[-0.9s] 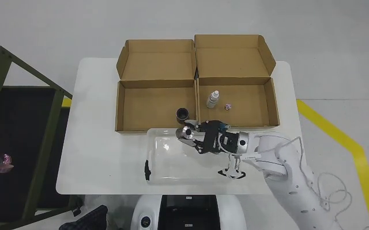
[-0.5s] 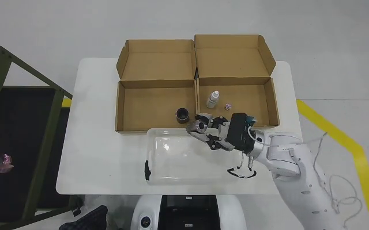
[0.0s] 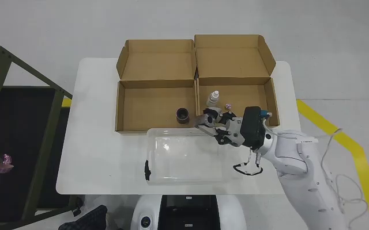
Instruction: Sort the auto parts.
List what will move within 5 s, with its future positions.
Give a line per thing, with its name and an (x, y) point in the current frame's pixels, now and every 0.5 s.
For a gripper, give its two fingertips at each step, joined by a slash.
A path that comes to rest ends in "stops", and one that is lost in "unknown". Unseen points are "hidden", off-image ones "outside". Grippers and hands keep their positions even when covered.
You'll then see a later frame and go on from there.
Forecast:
small silver metal cylinder: (208, 121) (201, 117) (187, 111) (183, 101) (180, 96) (181, 96) (182, 97) (182, 98) (182, 98) hidden (182, 98)
robot's right gripper: (198, 126)/(203, 113) (191, 121)/(197, 109) (178, 115)/(184, 104) (172, 104)/(178, 95) (171, 98)/(177, 89) (173, 97)/(179, 89) (176, 97)/(181, 89) (175, 99)/(182, 91) (173, 98)/(181, 87) (166, 102)/(175, 87) (172, 113)/(187, 87)

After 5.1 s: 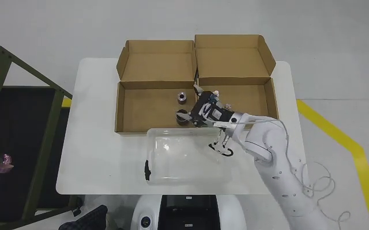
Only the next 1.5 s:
robot's right gripper: (177, 116)/(193, 88) (209, 127)/(235, 93) (236, 132)/(265, 104) (258, 138)/(289, 115)

